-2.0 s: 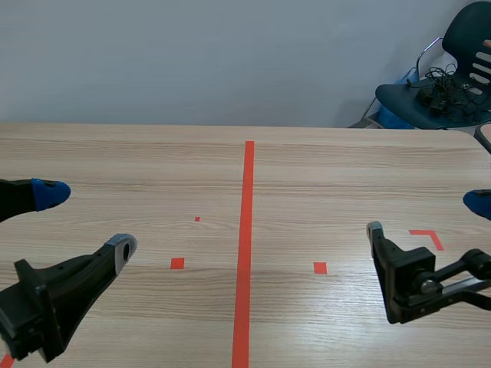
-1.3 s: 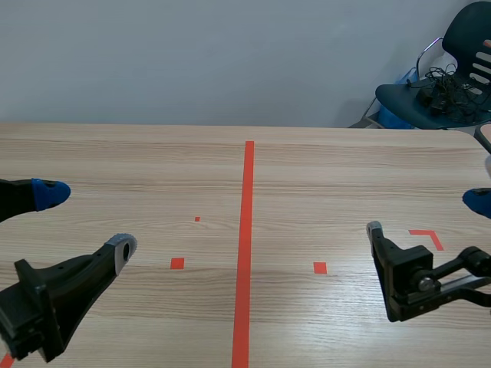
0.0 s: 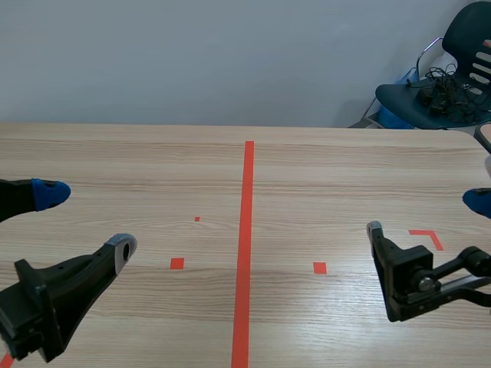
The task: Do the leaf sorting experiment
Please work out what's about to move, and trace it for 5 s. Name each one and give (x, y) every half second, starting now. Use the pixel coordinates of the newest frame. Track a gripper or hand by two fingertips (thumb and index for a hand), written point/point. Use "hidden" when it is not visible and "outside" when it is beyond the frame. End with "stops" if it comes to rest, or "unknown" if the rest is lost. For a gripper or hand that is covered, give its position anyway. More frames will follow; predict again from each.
white card with branching conifer leaf: hidden (186, 263) (229, 225) (229, 223) (229, 222) (228, 223) (121, 170) (36, 186) (3, 230) stops
tall white card with narrow leaf: hidden hidden hidden hidden hidden hidden hidden hidden (150, 335) (227, 259) (243, 244)
human hand: outside (167, 241)/(233, 240) (193, 213)/(265, 205) outside outside outside outside outside outside (215, 273)/(273, 274) outside
robot's left gripper: (67, 196)/(126, 237) (67, 196)/(126, 237) (67, 196)/(126, 237) (94, 210)/(150, 254) (160, 226)/(203, 256) (226, 210)/(239, 219) (186, 175)/(187, 175) outside outside outside/(4, 99) (44, 146)/(100, 176)

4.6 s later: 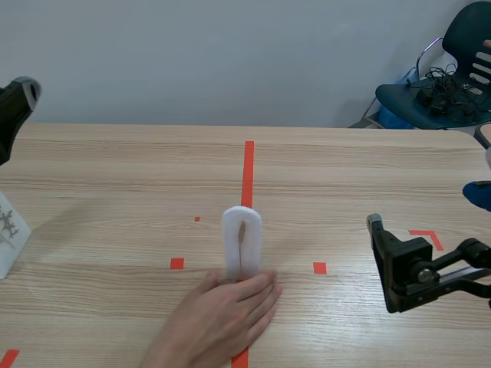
tall white card with narrow leaf: (242, 244) (243, 244) (243, 244) (287, 217) (342, 183) (400, 174) (460, 200) (471, 212) stops
small white card with lobed leaf: hidden hidden hidden hidden hidden hidden hidden (186, 290) (230, 266) (243, 280) (245, 277)
human hand: (215, 273)/(273, 274) outside outside outside outside outside outside (148, 287)/(197, 277) (205, 255)/(258, 252) (189, 303)/(251, 293) (150, 355)/(224, 331)
robot's left gripper: outside/(29, 82) (48, 166)/(102, 194) (48, 179)/(102, 208) stops
robot's right gripper: (383, 214)/(478, 189) (368, 229)/(453, 200) (286, 245)/(338, 203) (216, 273)/(248, 242) (249, 228)/(253, 225) (454, 173)/(460, 172) (471, 205)/(476, 205) (466, 183)/outside (468, 75)/outside (340, 170)/(402, 143) (324, 183)/(386, 153)

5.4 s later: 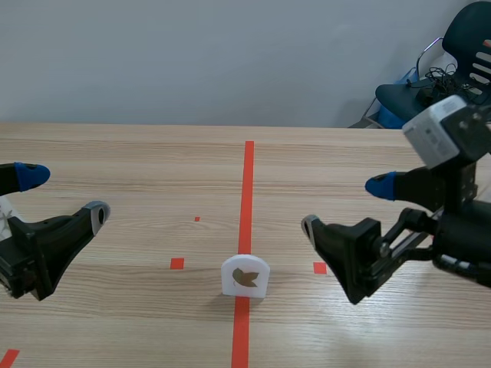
small white card with lobed leaf: (245, 277) (245, 277) (248, 273) (284, 259) (414, 253) (448, 254) (457, 260) stops
wide white card with ginkgo leaf: hidden hidden hidden hidden hidden hidden (181, 323) (241, 282) stops
human hand: outside outside outside outside outside outside (152, 316)/(233, 317) (200, 295)/(275, 295) (166, 342)/(232, 340) outside outside
robot's right gripper: (314, 214)/(373, 183) (257, 293)/(304, 252) (234, 281)/(250, 266) (283, 229)/(288, 225) (445, 238)/(452, 237) (462, 240)/(470, 241) (441, 237)/outside (484, 157)/outside (426, 207)/outside (423, 209)/outside (355, 259)/(409, 208)

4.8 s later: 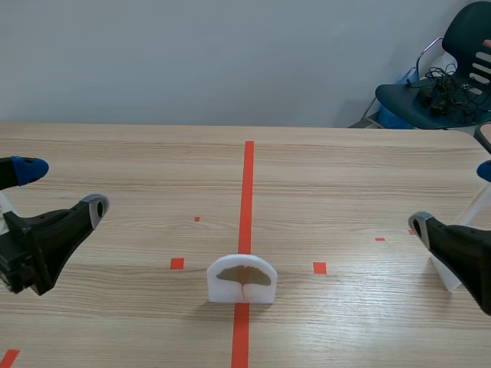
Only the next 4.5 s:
wide white card with ginkgo leaf: (242, 280) (242, 280) (242, 280) (319, 241) (391, 233) (432, 263) (437, 271) stops
robot's right gripper: (421, 211)/(489, 168) (276, 280)/(325, 228) (219, 298)/(250, 263) (253, 245)/(257, 241) (426, 217)/(432, 216) (438, 251)/(443, 251) (428, 234)/(459, 232) (412, 121)/(481, 84) (366, 199)/(429, 160) (366, 199)/(429, 161)

